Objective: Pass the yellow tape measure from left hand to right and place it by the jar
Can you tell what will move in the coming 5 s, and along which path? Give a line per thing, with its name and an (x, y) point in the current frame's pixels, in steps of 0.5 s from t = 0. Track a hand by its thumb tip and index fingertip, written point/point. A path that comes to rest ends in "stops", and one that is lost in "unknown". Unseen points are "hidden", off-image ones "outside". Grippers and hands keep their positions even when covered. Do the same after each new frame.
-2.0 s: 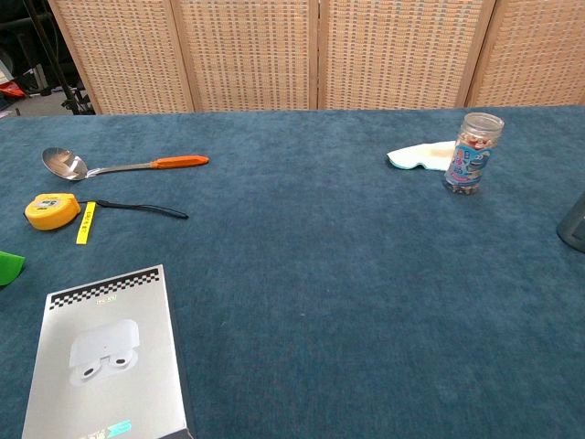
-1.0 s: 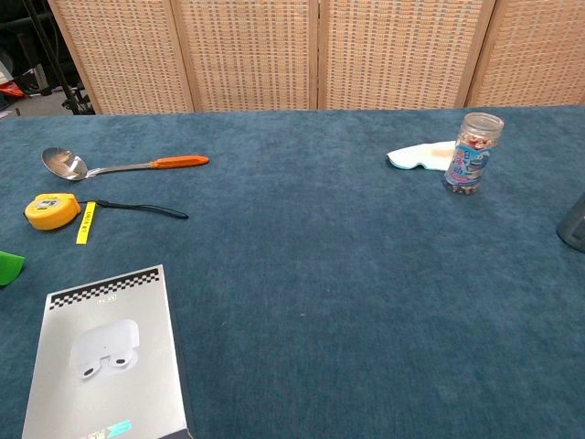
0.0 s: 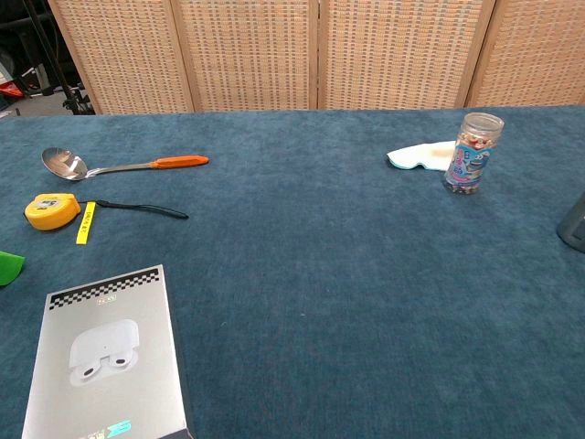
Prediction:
yellow tape measure: (52, 211) (52, 211) (52, 211) (52, 211) (52, 211) (52, 211) (52, 211) (52, 211) (51, 211) (57, 200) (92, 179)
left robot hand: outside (0, 205)/(12, 167) (0, 209)/(25, 172) (5, 215)/(40, 180) (13, 219)/(47, 184) (22, 224)/(54, 189) (29, 227)/(60, 193) (36, 228)/(63, 195) (37, 227)/(59, 194) (42, 217)/(65, 183) (78, 195)/(100, 161)

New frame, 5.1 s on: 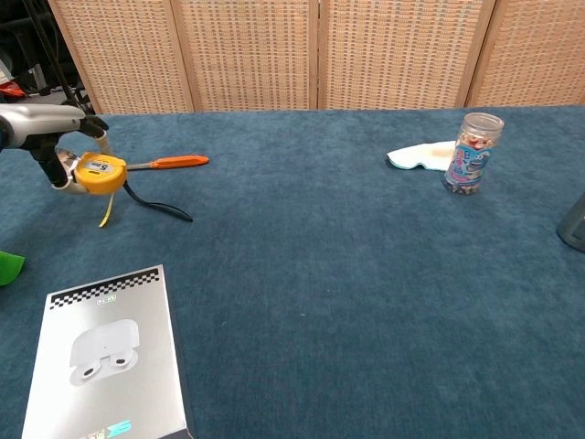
yellow tape measure: (101, 174) (178, 158) (234, 167) (292, 180) (306, 197) (302, 211) stops
left robot hand: (87, 190)/(109, 156) (165, 175)/(186, 142) (219, 183)/(239, 149) (279, 196)/(295, 163) (296, 213)/(305, 178) (290, 231)/(304, 184) (216, 187)/(233, 120) (102, 123)/(124, 41) outside outside outside

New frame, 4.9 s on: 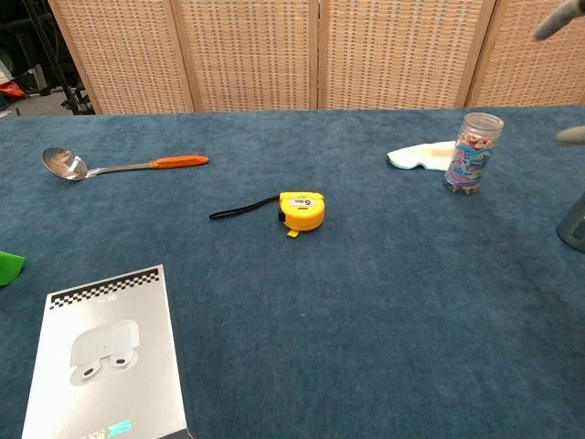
right robot hand: (558, 138)/(535, 37) (391, 172)/(384, 122) (363, 194)/(358, 150) (344, 202)/(342, 159) (334, 212)/(331, 166) (322, 221)/(320, 174) (311, 229)/(308, 180) (304, 235)/(302, 186) (302, 238)/(300, 190) (301, 238)/(302, 195) (304, 238)/(306, 196)

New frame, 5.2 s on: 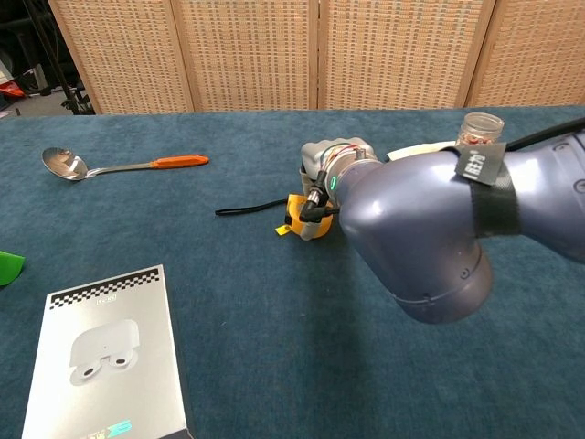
yellow tape measure: (309, 216) (312, 213) (318, 209) (346, 202) (387, 205) (419, 206) (441, 205) (459, 204) (475, 207) (483, 211) (466, 210)
right robot hand: (305, 239)/(308, 196) (310, 236)/(310, 193) (316, 231)/(317, 188) (345, 224)/(344, 181) (388, 227)/(386, 185) (419, 228)/(417, 186) (441, 226)/(439, 184) (458, 225)/(456, 184) (474, 228)/(473, 187) (481, 233)/(480, 191) (481, 230)/(473, 185)

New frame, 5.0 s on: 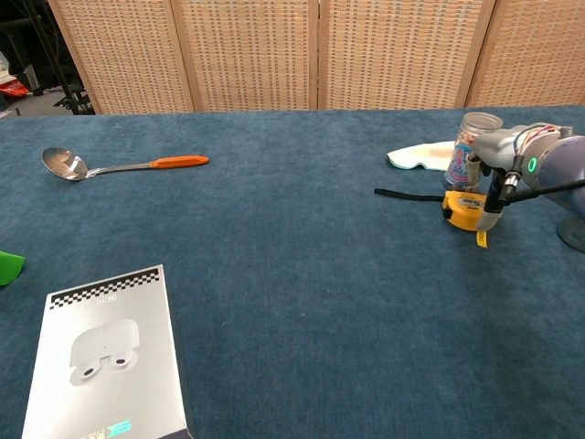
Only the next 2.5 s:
right robot hand: (481, 230)/(473, 185) (503, 237)/(497, 191) (518, 227)/(508, 171) (539, 188)/(524, 105) (543, 156)/(533, 53) (533, 145)/(528, 27)

